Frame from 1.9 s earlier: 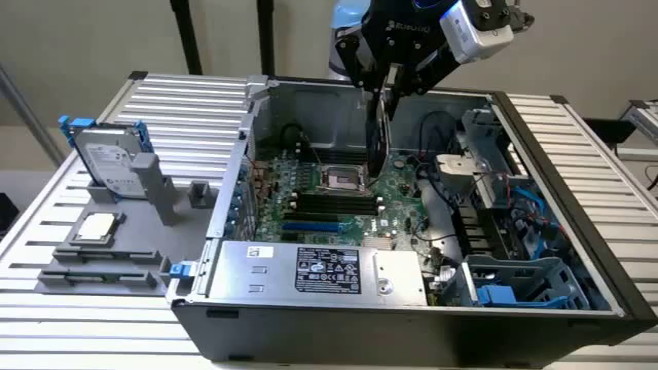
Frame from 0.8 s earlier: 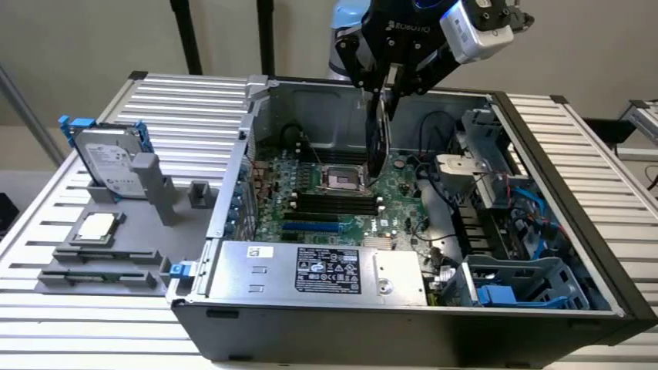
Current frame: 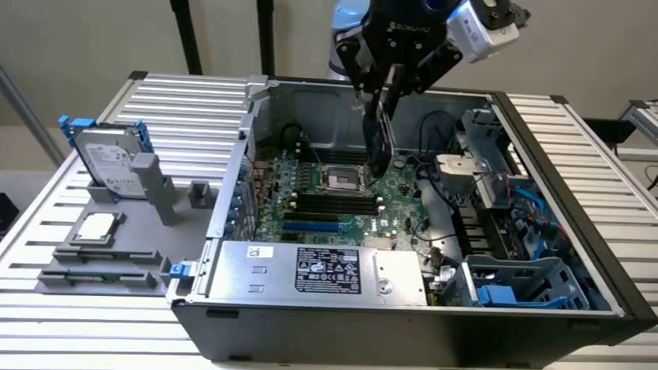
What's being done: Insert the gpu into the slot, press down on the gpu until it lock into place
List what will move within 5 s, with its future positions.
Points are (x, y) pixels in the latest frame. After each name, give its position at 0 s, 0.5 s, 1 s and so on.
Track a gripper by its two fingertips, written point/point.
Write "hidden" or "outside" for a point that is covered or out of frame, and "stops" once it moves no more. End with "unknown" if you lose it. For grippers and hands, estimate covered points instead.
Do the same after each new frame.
gripper: (383, 111)/(370, 111) (382, 111)/(369, 112) (381, 112)/(369, 114) (380, 114)/(368, 116) (379, 115)/(368, 118) (378, 116)/(368, 120) (378, 118)/(369, 122) (379, 119)/(371, 124) (380, 120)/(373, 126) stops

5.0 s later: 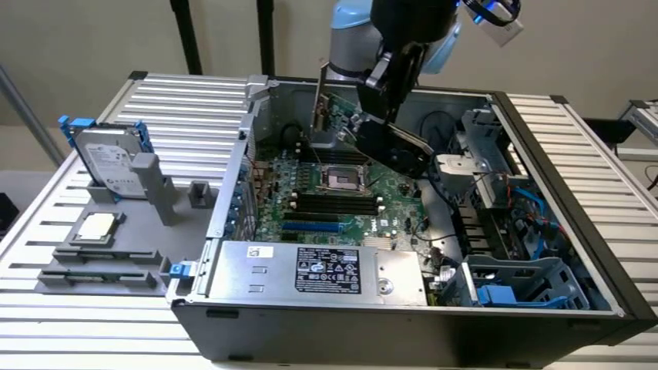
graphics card with black cooler: (372, 136) (372, 137) (372, 138) (372, 139) (372, 140) (372, 141) (371, 142) (364, 142) (354, 145) (341, 149) (333, 157)
gripper: (382, 122)/(377, 128) (383, 122)/(379, 129) (384, 122)/(381, 130) (384, 123)/(382, 131) (383, 124)/(382, 132) (382, 125)/(382, 133) (381, 126)/(382, 134) (374, 127)/(376, 135) (364, 129)/(365, 137) (350, 134)/(350, 143) (341, 141)/(341, 150)

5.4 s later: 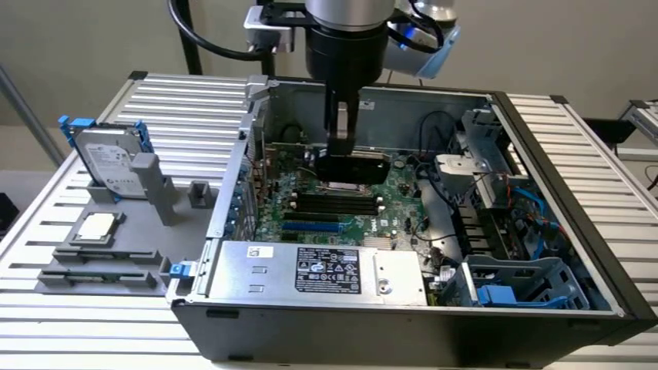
graphics card with black cooler: (327, 163) (324, 170) (322, 176) (320, 181) (318, 187) (316, 192) (314, 196) (312, 200) (311, 202) stops
gripper: (339, 148)/(339, 157) (336, 155)/(337, 164) (334, 161)/(335, 169) (332, 166)/(332, 174) (330, 170)/(330, 179) (329, 175)/(329, 184) (328, 179)/(328, 188) (327, 184)/(327, 192) stops

